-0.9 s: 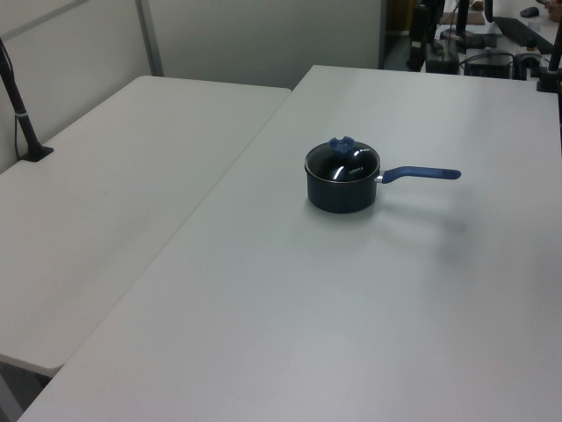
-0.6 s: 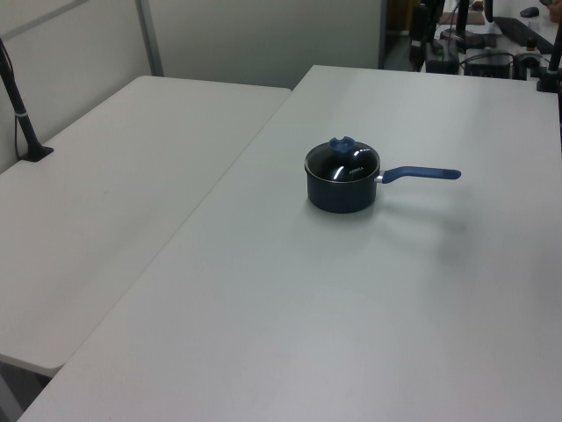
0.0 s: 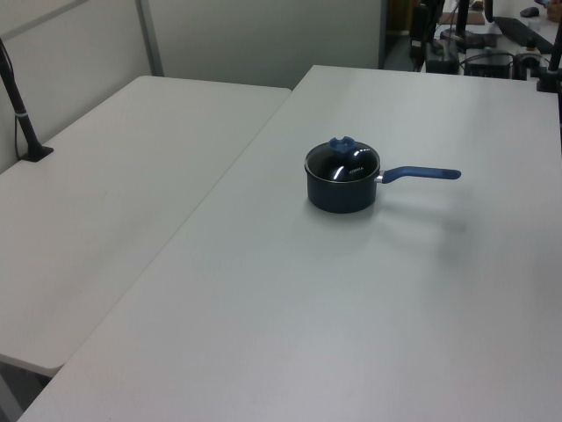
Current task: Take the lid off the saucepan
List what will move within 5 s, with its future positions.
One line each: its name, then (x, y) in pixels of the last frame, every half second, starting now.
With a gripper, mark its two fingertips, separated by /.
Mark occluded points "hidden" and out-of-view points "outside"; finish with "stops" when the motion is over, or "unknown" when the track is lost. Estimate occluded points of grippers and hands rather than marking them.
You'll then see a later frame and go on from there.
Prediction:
glass lid with blue knob: (342, 160) (342, 160) (342, 160) (342, 160) (342, 160) (338, 157) (351, 137) (410, 105) (441, 128) (445, 156) (446, 161)
gripper: (427, 43)/(415, 58) (420, 44)/(413, 61) (386, 68)/(375, 85) (363, 115)/(335, 125) (364, 144)/(327, 146) (350, 154)/(322, 154) (352, 141)/(336, 143) (416, 90)/(405, 98) (449, 126)/(443, 134) (450, 149)/(444, 158) (453, 132)/(439, 150)

